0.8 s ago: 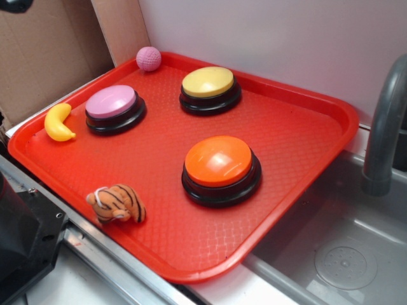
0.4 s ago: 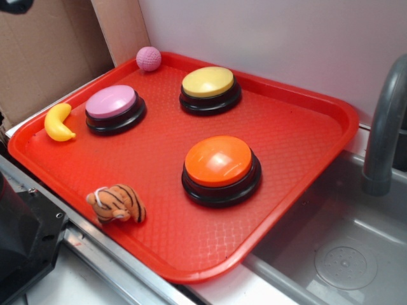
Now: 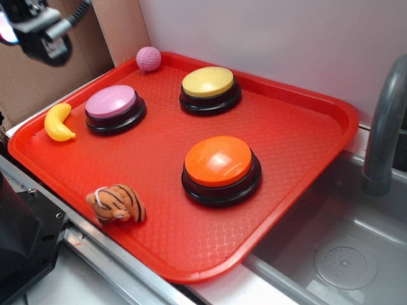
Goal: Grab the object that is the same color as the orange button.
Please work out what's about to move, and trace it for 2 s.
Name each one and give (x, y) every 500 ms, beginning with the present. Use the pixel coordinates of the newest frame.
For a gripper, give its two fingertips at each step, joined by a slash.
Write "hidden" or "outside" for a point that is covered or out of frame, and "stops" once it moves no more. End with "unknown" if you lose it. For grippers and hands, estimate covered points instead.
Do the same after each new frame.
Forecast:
robot's right gripper: (22, 44)/(57, 58) (70, 109)/(109, 130) (92, 161)/(131, 186) (106, 197)/(144, 225) (105, 207)/(135, 227)

